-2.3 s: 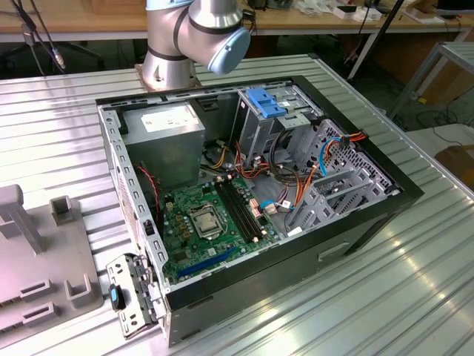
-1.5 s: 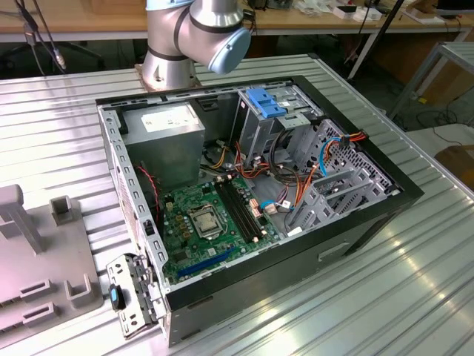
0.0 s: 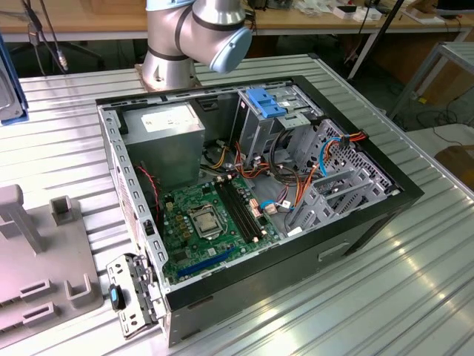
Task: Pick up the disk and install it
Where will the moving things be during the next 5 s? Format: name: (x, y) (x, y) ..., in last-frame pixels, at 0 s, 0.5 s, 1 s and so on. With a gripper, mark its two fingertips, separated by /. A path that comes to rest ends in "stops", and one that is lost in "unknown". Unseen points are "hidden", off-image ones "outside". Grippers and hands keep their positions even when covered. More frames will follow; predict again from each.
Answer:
hard disk in blue caddy: (7, 85) (11, 74) (15, 63) (19, 59) (23, 57) (27, 55) (31, 53) (40, 51) (47, 50) (55, 49) (70, 48)
gripper: outside outside outside outside outside outside outside outside (6, 4)/(8, 18) (11, 5)/(12, 18) (38, 5)/(41, 18)

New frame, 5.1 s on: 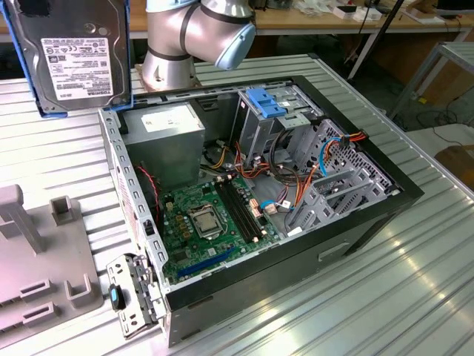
hard disk in blue caddy: (74, 48) (94, 47) (115, 46) (137, 45) (158, 45) (175, 44) (187, 44) (195, 47) (201, 50) (207, 54) (212, 57)
gripper: (42, 5)/(45, 18) (65, 4)/(69, 17) (93, 4)/(98, 16) (116, 4)/(122, 16) (139, 4)/(146, 16) (157, 4)/(164, 15) (167, 5)/(174, 16) (174, 8)/(182, 19) (181, 13)/(189, 25) (187, 19)/(196, 31) (194, 21)/(203, 33)

